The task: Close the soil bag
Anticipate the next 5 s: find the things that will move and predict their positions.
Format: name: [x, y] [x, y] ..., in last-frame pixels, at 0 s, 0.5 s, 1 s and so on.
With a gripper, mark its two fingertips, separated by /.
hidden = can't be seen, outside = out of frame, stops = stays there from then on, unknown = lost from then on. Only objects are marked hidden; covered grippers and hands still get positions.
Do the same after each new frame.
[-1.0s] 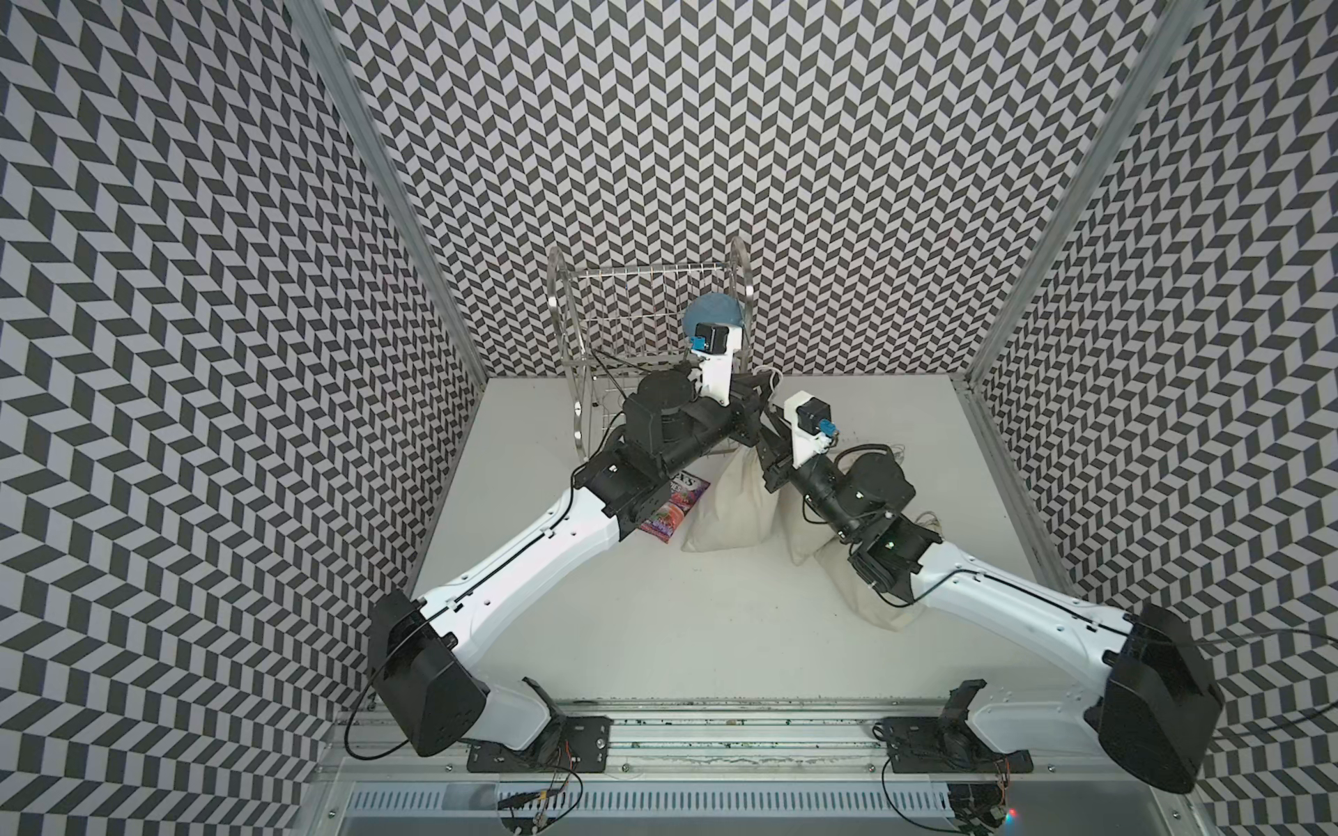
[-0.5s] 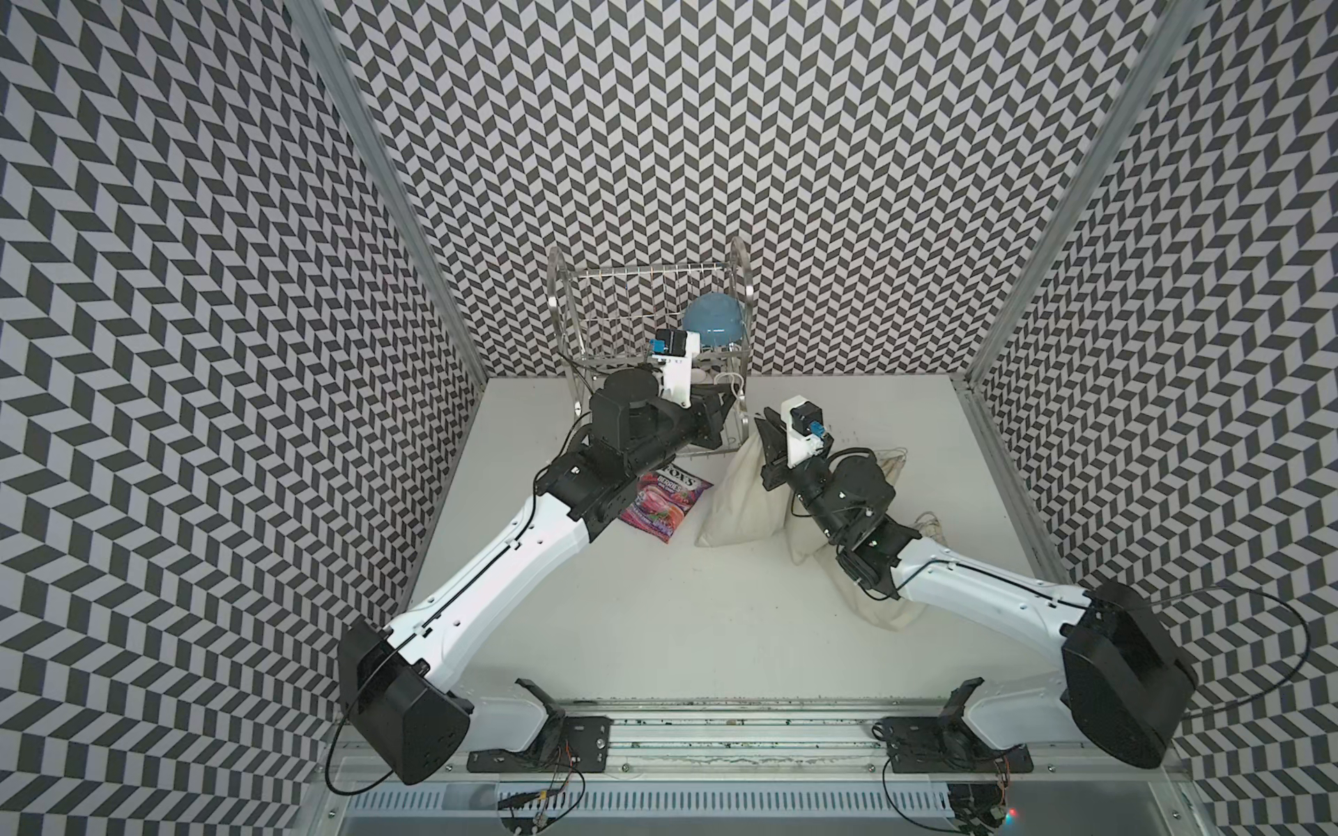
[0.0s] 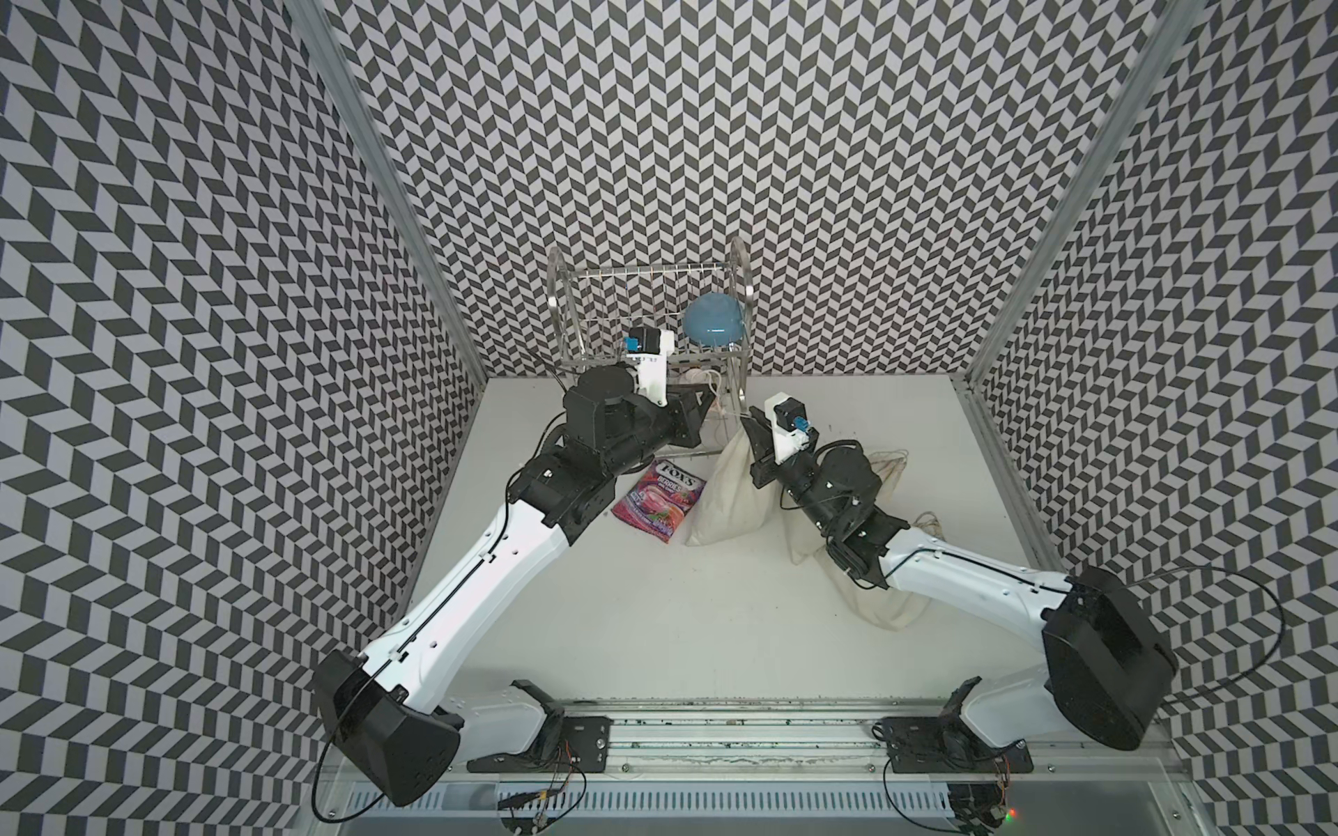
robot's left gripper: [708, 384]/[710, 384] [696, 385]/[697, 385] [695, 395]/[696, 395] [680, 348]/[681, 348] [702, 369]/[703, 369] [705, 374]/[706, 374] [693, 405]/[694, 404] [688, 400]/[689, 400] [621, 439]/[621, 439] [540, 496]/[585, 469] [505, 510]/[559, 491]
robot's right gripper: [747, 416]/[754, 412] [748, 407]/[754, 404] [749, 438]/[765, 428] [746, 464]/[777, 441] [690, 457]/[720, 418] [696, 418]/[701, 414] [732, 429]/[739, 425] [743, 424]/[751, 420] [805, 440]/[836, 430] [914, 467]/[968, 483] [906, 491]/[960, 503]

